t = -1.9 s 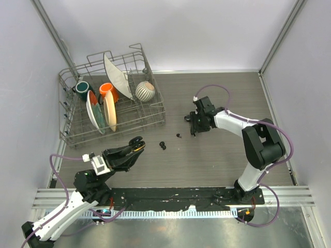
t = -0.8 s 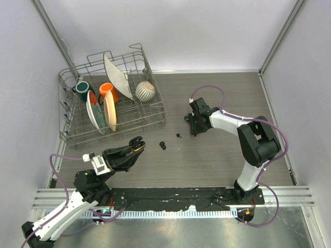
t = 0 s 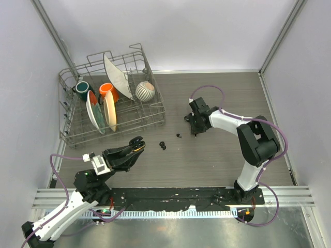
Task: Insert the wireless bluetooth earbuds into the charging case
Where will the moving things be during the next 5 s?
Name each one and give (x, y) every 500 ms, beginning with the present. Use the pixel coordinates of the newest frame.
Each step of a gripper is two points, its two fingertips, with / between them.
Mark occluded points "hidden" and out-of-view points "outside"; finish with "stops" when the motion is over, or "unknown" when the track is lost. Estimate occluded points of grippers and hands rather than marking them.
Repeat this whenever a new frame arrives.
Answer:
robot's right gripper: (193, 133)/(196, 133) (191, 126)/(194, 126) (182, 116)/(185, 115) (170, 119)/(173, 116) (150, 131)/(152, 128) (143, 139)/(145, 135) (140, 140)/(142, 136) (140, 138)/(143, 134) (141, 139)/(143, 135) (144, 139)/(146, 135) (144, 139)/(146, 135)

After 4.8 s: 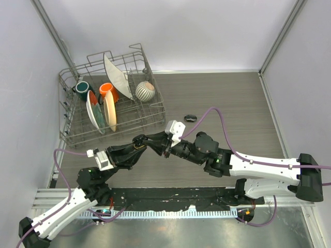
black charging case with gold rim: (140, 142) (140, 142) (140, 142) (140, 141) (139, 141) (137, 141) (135, 142) (133, 142) stops
robot's left gripper: (143, 142)/(145, 145) (143, 141)/(145, 145) (143, 141)/(146, 145) (143, 141)/(145, 145) (142, 141)/(144, 144) (142, 141)/(144, 145) (141, 141)/(143, 145) (134, 142)/(137, 146) stops
robot's right gripper: (144, 139)/(146, 135) (143, 139)/(145, 135) (143, 140)/(145, 136) (142, 141)/(145, 136) (142, 141)/(145, 136) (139, 143)/(146, 133) (144, 141)/(158, 124) (166, 113)/(185, 108) (182, 124)/(195, 123) (177, 136)/(186, 133) (175, 135)/(182, 132)

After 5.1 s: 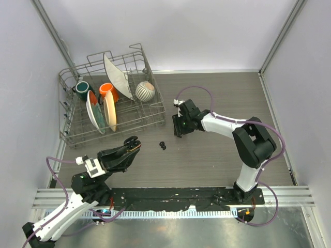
black earbud: (179, 136) (179, 136) (180, 136) (181, 142) stops
robot's right gripper: (175, 134)/(182, 133) (176, 135)/(181, 133) (177, 134)/(181, 133) (182, 139)/(185, 140) (179, 139)/(187, 142) (180, 141)/(188, 141) (178, 142)/(185, 141) (179, 143)/(184, 142) (179, 142)/(183, 141) stops

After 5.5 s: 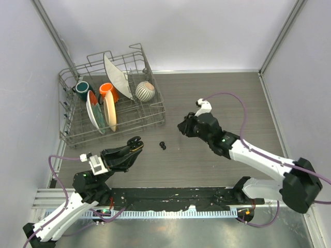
robot's right gripper: (179, 126)/(182, 126) (174, 116)/(177, 115) (159, 128)/(161, 125) (146, 136)/(147, 132) (139, 141)/(140, 137) (134, 143)/(136, 139) stops

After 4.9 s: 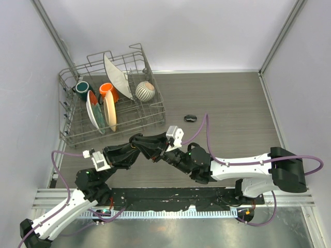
robot's right gripper: (133, 141)/(135, 137) (133, 141)/(135, 138) (133, 141)/(136, 138) (135, 143)/(138, 139) (134, 142)/(137, 138) (134, 142)/(137, 139) (135, 142)/(138, 139) (135, 142)/(138, 139) (136, 142)/(139, 139) (136, 141)/(141, 136) (135, 143)/(142, 135)

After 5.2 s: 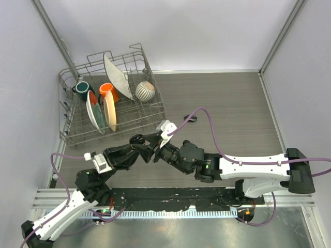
black charging case with gold rim: (137, 142) (136, 144) (136, 144) (137, 144) (138, 145) (140, 145) (141, 145) (141, 145) (145, 145) (145, 156) (144, 159)
robot's left gripper: (140, 142)/(142, 146) (139, 143)/(141, 147) (139, 143)/(141, 147) (139, 143)/(141, 147) (139, 144)/(141, 148) (141, 144)/(143, 148) (144, 143)/(146, 147) (143, 143)/(145, 146) (146, 144)/(148, 146) (145, 158)/(148, 158) (144, 160)/(147, 159)
robot's right gripper: (134, 143)/(143, 135) (137, 139)/(147, 129) (141, 136)/(152, 126) (144, 115)/(161, 106) (157, 112)/(171, 112) (140, 124)/(153, 119) (136, 138)/(149, 130) (140, 142)/(149, 135) (155, 132)/(171, 126) (164, 125)/(180, 123) (165, 125)/(181, 123)

